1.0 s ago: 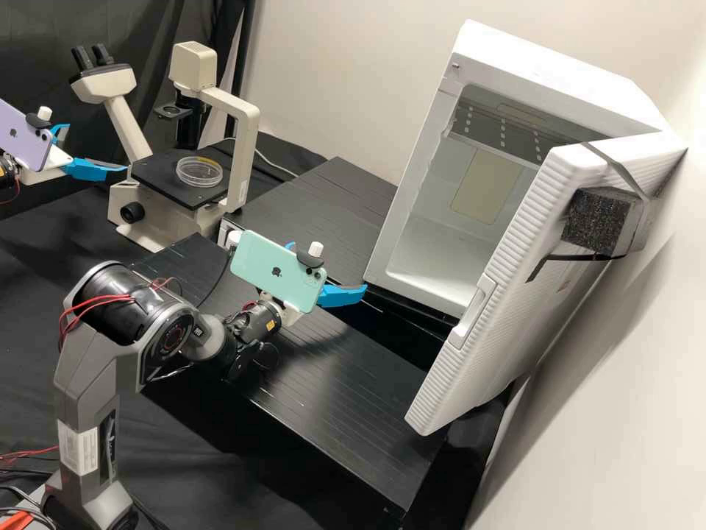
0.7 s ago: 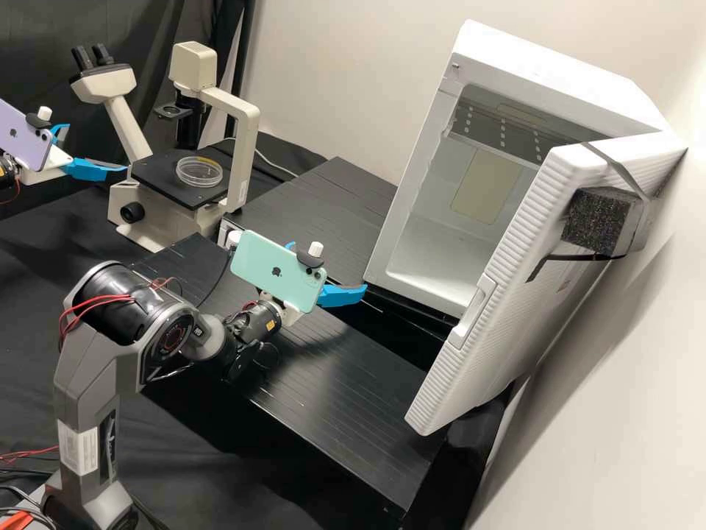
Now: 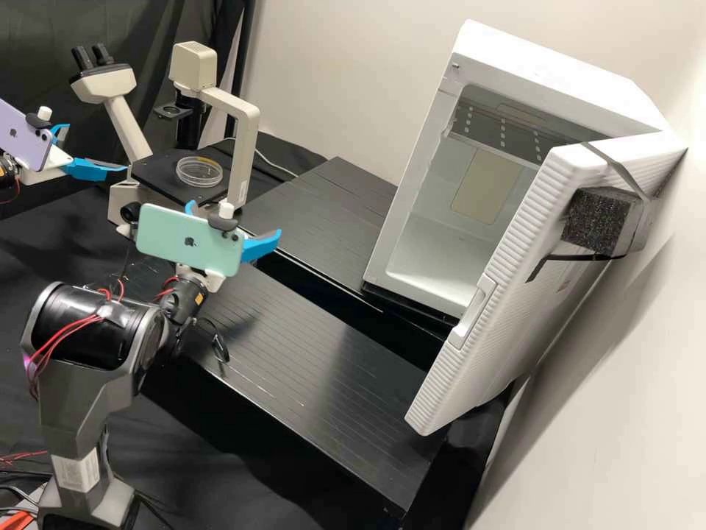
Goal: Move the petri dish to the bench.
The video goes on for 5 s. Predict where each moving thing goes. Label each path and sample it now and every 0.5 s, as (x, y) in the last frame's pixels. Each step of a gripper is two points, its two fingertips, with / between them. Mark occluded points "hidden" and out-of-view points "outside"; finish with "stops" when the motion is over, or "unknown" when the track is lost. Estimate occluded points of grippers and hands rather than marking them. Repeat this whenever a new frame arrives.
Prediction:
robot's right gripper: (280, 237)/(188, 205) (245, 186)/(150, 165) (231, 170)/(139, 148) (222, 166)/(134, 146) (230, 169)/(147, 146) (223, 184)/(142, 161) (235, 188)/(159, 165) (234, 190)/(159, 170) (223, 183)/(171, 171) stops

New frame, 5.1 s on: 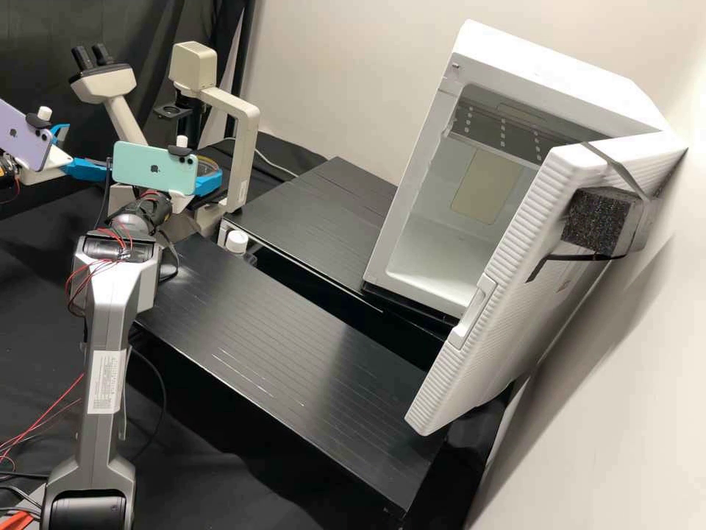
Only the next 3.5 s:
clear petri dish: (196, 170) (197, 177) (211, 195) (236, 248) (263, 305) (272, 317) stops
robot's right gripper: (220, 185)/(168, 172) (218, 186)/(165, 173) (234, 189)/(175, 177) (263, 254)/(202, 233) (288, 316)/(231, 289) (305, 342)/(224, 295) (301, 341)/(221, 291) (297, 316)/(209, 255)

